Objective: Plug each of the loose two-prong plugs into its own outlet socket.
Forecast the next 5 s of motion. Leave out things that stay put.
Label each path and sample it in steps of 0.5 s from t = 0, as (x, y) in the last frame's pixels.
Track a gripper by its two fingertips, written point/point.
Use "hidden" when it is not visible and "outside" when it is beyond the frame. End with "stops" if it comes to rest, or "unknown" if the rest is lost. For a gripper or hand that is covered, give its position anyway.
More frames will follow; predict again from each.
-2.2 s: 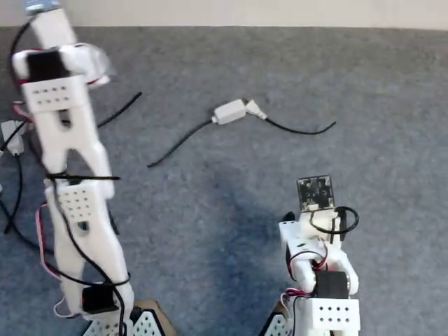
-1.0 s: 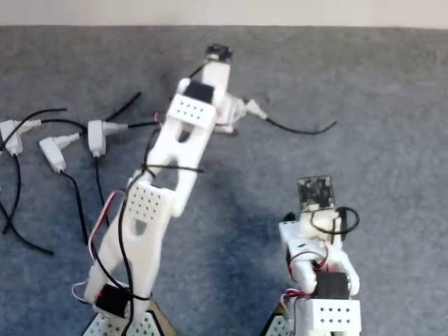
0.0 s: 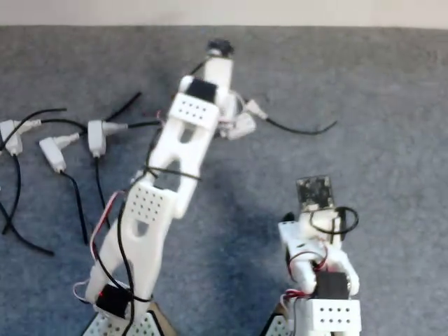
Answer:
white outlet socket with black cord: (229, 113) (229, 113) hidden (227, 145) (204, 182) (182, 231) (180, 232) (182, 221) (185, 211) stops
left gripper: (211, 127)/(241, 133) (220, 125)/(246, 134) (222, 137)/(255, 151) (219, 141)/(237, 151) (195, 183)/(206, 194) (166, 231)/(172, 251) (146, 220)/(156, 237) (127, 196)/(144, 205) (109, 171)/(133, 173) (104, 179)/(128, 175) (104, 195)/(124, 186)
right gripper: (289, 213)/(301, 212) (289, 213)/(301, 212) (289, 213)/(301, 212) (289, 213)/(301, 212) (289, 213)/(301, 212) (289, 213)/(301, 212) (291, 205)/(303, 204) (293, 195)/(306, 193) (295, 184)/(309, 183) (287, 158)/(299, 149) (277, 128)/(286, 111)

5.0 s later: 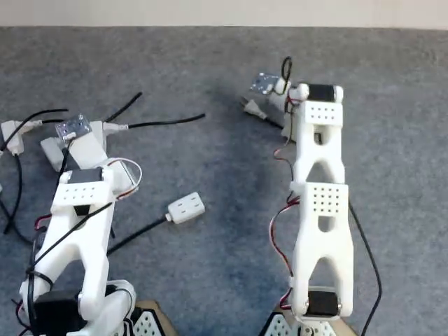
white two-prong plug with black cord: (255, 109) (262, 109) (278, 116) (260, 165) (256, 207) (254, 211) hidden hidden hidden hidden hidden
left gripper: (104, 195)/(124, 186) (104, 195)/(124, 186) (104, 195)/(124, 187) (104, 195)/(124, 187) (104, 195)/(124, 187) (105, 196)/(125, 188) (106, 196)/(126, 188) (106, 196)/(127, 188) (106, 196)/(127, 188) (107, 191)/(129, 183) (108, 162)/(141, 149)
right gripper: (277, 128)/(286, 111) (271, 123)/(278, 115) (281, 129)/(288, 123) (259, 177)/(268, 172) (256, 220)/(264, 216) (252, 222)/(261, 218) (248, 219)/(257, 216) (250, 218)/(260, 216) (256, 217)/(265, 216) (258, 217)/(267, 215) (248, 201)/(257, 197)

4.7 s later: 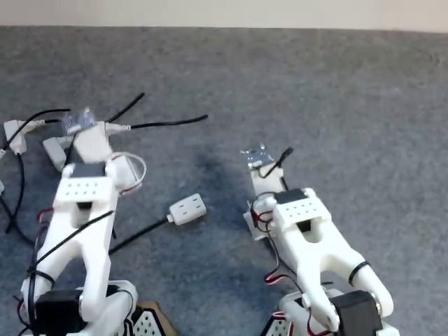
white two-prong plug with black cord: hidden hidden hidden (177, 218) (187, 211) (189, 206) (193, 195) (194, 203) (196, 207) (199, 199) hidden
left gripper: (107, 186)/(132, 177) (109, 146)/(147, 129) (118, 169)/(158, 162) (127, 192)/(170, 194) (133, 202)/(179, 198) (132, 202)/(182, 194) (150, 218)/(193, 210) (146, 212)/(191, 204) (138, 205)/(185, 197) (120, 202)/(164, 189) (117, 206)/(159, 191)
right gripper: (257, 217)/(266, 214) (242, 190)/(251, 186) (215, 207)/(223, 201) (189, 223)/(195, 216) (189, 222)/(196, 213) (190, 216)/(198, 208) (194, 202)/(202, 195) (192, 211)/(200, 203) (192, 215)/(201, 207) (197, 203)/(205, 196) (196, 201)/(199, 194)

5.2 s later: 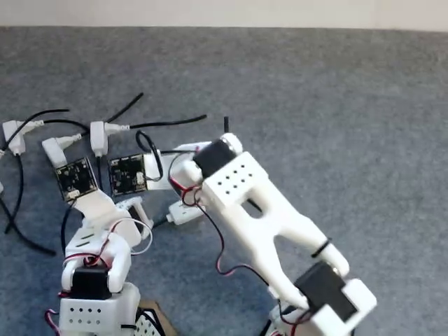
white outlet socket with black cord: (186, 209) (186, 209) (186, 209) (186, 209) (186, 207) (186, 205) (186, 205) (186, 205) (186, 205) (190, 207) (195, 209)
left gripper: (115, 207)/(158, 192) (115, 209)/(158, 195) (115, 209)/(158, 195) (115, 209)/(158, 195) (115, 209)/(158, 195) (115, 207)/(157, 193) (113, 198)/(155, 185) (123, 186)/(166, 191) (158, 197)/(189, 213) (171, 203)/(194, 216) (184, 209)/(200, 218)
right gripper: (195, 201)/(197, 192) (195, 206)/(194, 197) (195, 206)/(193, 197) (196, 206)/(193, 197) (197, 202)/(195, 194) (205, 196)/(204, 188) (227, 189)/(232, 182) (236, 193)/(241, 185) (247, 215)/(247, 206) (258, 210)/(259, 201) (270, 205)/(271, 197)

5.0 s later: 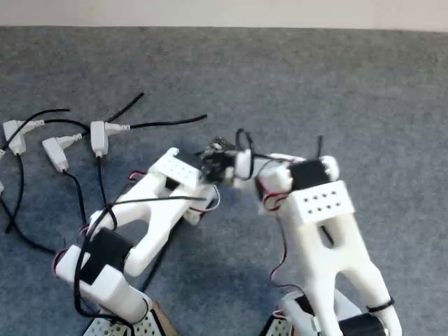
white outlet socket with black cord: (195, 209) (183, 231) hidden (206, 249) (206, 249) (206, 249) (206, 249) (206, 249) (206, 249) (206, 249) (204, 240)
left gripper: (184, 209)/(200, 218) (181, 235)/(194, 249) (194, 246)/(204, 270) (169, 241)/(184, 270) (95, 215)/(131, 207) (84, 229)/(116, 222) (74, 242)/(101, 236) (72, 249)/(97, 243) (73, 250)/(98, 244) stops
right gripper: (270, 205)/(271, 197) (280, 202)/(283, 193) (277, 202)/(279, 194) (271, 205)/(273, 196) (247, 217)/(248, 209) (233, 227)/(232, 219) (220, 237)/(217, 229) (214, 241)/(211, 233) (215, 242)/(211, 234) (213, 244)/(209, 237) (210, 227)/(207, 210)

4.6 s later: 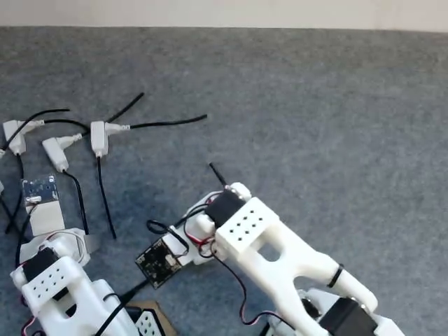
white outlet socket with black cord: (206, 249) (203, 238) (200, 227) (199, 225) (199, 225) (199, 225) (199, 225) (199, 225) hidden hidden hidden
left gripper: (73, 250)/(99, 244) (74, 251)/(101, 245) (75, 252)/(103, 245) (108, 234)/(146, 238) (159, 225)/(201, 241) (167, 228)/(205, 244) (167, 228)/(200, 240) (174, 230)/(200, 241) (185, 226)/(204, 237) (196, 223)/(207, 233) (194, 208)/(202, 216)
right gripper: (213, 245)/(209, 237) (210, 222)/(206, 203) (206, 199)/(204, 168) (266, 160)/(280, 141) (319, 199)/(336, 196) (308, 230)/(325, 227) (307, 237)/(323, 233) (306, 237)/(323, 233) (304, 238)/(321, 234) (303, 239)/(319, 235) (301, 240)/(318, 236)

